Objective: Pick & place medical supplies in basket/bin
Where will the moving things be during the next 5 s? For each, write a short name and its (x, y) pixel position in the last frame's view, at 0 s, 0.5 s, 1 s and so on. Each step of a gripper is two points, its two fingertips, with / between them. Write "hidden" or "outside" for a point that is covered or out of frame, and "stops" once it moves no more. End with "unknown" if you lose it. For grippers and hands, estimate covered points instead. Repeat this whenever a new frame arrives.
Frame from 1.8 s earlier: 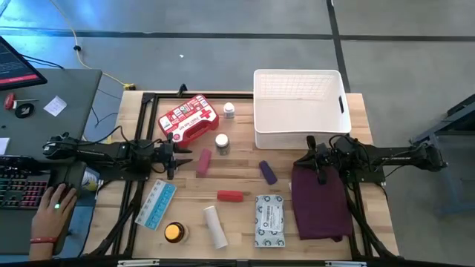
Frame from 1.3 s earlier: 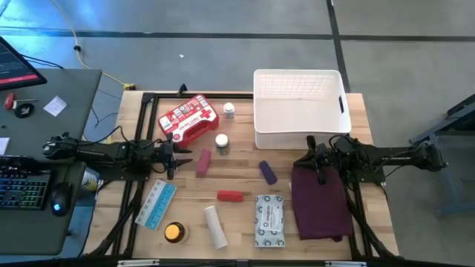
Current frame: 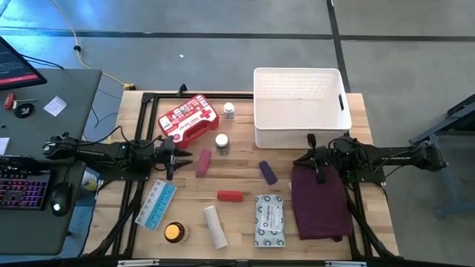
white-capped pill bottle with green label: (222, 145) (222, 145) (222, 145) (222, 145) (222, 145) (222, 145) (222, 145) (222, 145) (224, 139) (235, 117) (250, 106)
robot's left gripper: (192, 155)/(193, 162) (192, 152)/(193, 158) (193, 145)/(192, 152) (212, 144)/(214, 152) (219, 129)/(224, 145) (217, 129)/(224, 144) (221, 128)/(227, 142) (222, 130)/(226, 140) (227, 130)/(231, 140) (236, 98)/(240, 112) (255, 76)/(260, 91)
robot's right gripper: (293, 162)/(293, 162) (293, 162)/(293, 162) (294, 159)/(294, 159) (299, 166)/(299, 166) (303, 189)/(303, 189) (296, 198)/(293, 193) (295, 199)/(290, 190) (295, 199)/(290, 190) (294, 197)/(290, 188) (292, 192)/(289, 184) (290, 175)/(288, 166)

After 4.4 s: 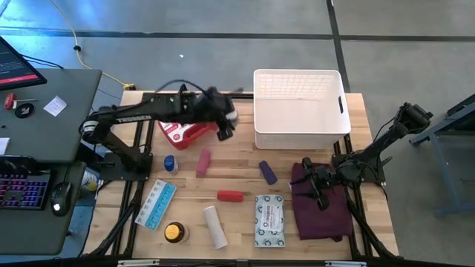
white-capped pill bottle with green label: (232, 119) (247, 108) (263, 97) (278, 85) (275, 87) (271, 90) (269, 93) (269, 93) (270, 96) (270, 98) (268, 94)
robot's left gripper: (232, 106)/(236, 119) (249, 77)/(254, 91) (264, 80)/(269, 93) (276, 74)/(281, 86) (271, 80)/(275, 91) (269, 81)/(272, 92) (269, 87)/(272, 98) (270, 87)/(272, 99) (273, 89)/(273, 101) stops
robot's right gripper: (292, 194)/(289, 185) (289, 178)/(287, 169) (300, 178)/(297, 167) (297, 181)/(294, 170) (292, 169)/(292, 159) (285, 129)/(290, 119) (290, 106)/(295, 97) (291, 99)/(296, 91) (289, 93)/(296, 81) (275, 102)/(280, 88) (266, 100)/(270, 87)

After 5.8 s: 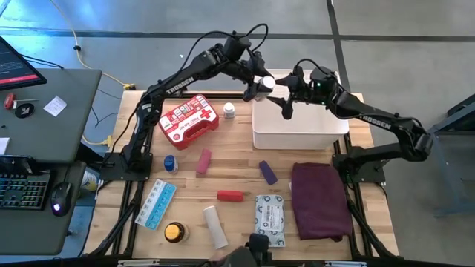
white-capped pill bottle with green label: (263, 88) (265, 85) (267, 88) (269, 91) (271, 86) (266, 90) (262, 93) (262, 100) (261, 103) stops
robot's left gripper: (272, 78)/(271, 89) (277, 76)/(274, 88) (278, 79)/(275, 90) (279, 81)/(275, 92) (275, 68)/(275, 85) (253, 73)/(251, 87) (241, 73)/(242, 82) (235, 85)/(237, 93) (238, 101)/(241, 110) (236, 104)/(239, 113) (236, 105)/(238, 114)
robot's right gripper: (266, 98)/(270, 84) (265, 97)/(271, 78) (264, 94)/(271, 76) (264, 97)/(269, 79) (266, 90)/(271, 77) (265, 88)/(270, 78) (257, 96)/(262, 87) (259, 102)/(263, 93) (258, 105)/(263, 97) (257, 106)/(263, 97) (258, 102)/(266, 90)

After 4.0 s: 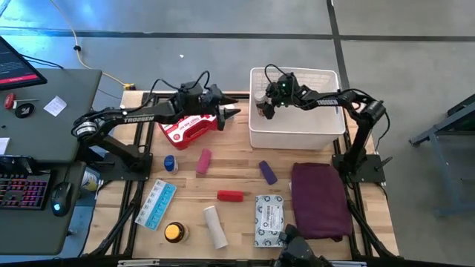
robot's left gripper: (238, 101)/(241, 110) (236, 104)/(239, 113) (236, 105)/(238, 114) (235, 106)/(238, 115) (222, 100)/(227, 108) (199, 108)/(206, 115) (192, 121)/(199, 127) (198, 123)/(204, 132) (192, 125)/(197, 134) (197, 130)/(202, 138) (195, 130)/(200, 138)
robot's right gripper: (258, 105)/(263, 97) (257, 106)/(263, 97) (258, 102)/(266, 90) (262, 100)/(270, 88) (269, 96)/(277, 81) (273, 122)/(275, 101) (273, 146)/(273, 123) (273, 146)/(274, 126) (274, 157)/(273, 136) stops

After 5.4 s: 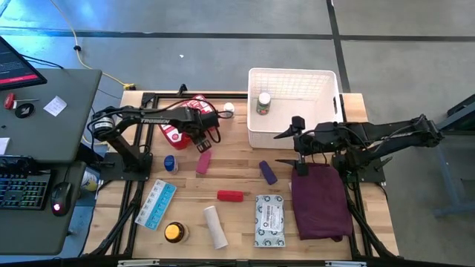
red first aid kit: (189, 121) (189, 121) (189, 100) (229, 88) (270, 71) (291, 70) (293, 84) (293, 103) (293, 119) stops
robot's left gripper: (197, 134)/(199, 137) (195, 132)/(196, 135) (197, 115)/(199, 118) (229, 110)/(230, 114) (265, 94)/(266, 99) (285, 90)/(286, 94) (286, 99)/(286, 103) (288, 106)/(288, 111) (280, 97)/(280, 100) (258, 83)/(259, 88) (244, 116)/(244, 116)
robot's right gripper: (275, 159)/(274, 139) (275, 157)/(274, 136) (274, 155)/(274, 134) (290, 155)/(290, 133) (296, 140)/(301, 119) (302, 115)/(314, 97) (298, 107)/(312, 90) (296, 107)/(310, 90) (295, 110)/(309, 93) (292, 121)/(303, 104) (281, 149)/(286, 130)

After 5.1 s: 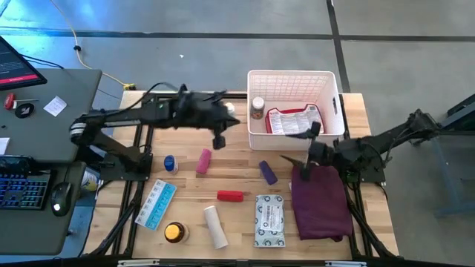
robot's left gripper: (240, 119)/(240, 121) (228, 161)/(228, 162) (224, 171)/(224, 174) (225, 171)/(225, 175) (227, 173)/(227, 177) (228, 173)/(228, 177) (228, 167)/(228, 172) (228, 168)/(228, 173) (213, 172)/(214, 176) (206, 173)/(207, 177) (172, 180)/(174, 183)
robot's right gripper: (281, 155)/(285, 136) (271, 181)/(272, 161) (258, 198)/(257, 178) (262, 207)/(261, 186) (259, 203)/(257, 183) (260, 203)/(259, 183) (258, 200)/(257, 180) (254, 194)/(254, 173) (255, 192)/(255, 172) (257, 191)/(258, 171) (259, 194)/(258, 174)

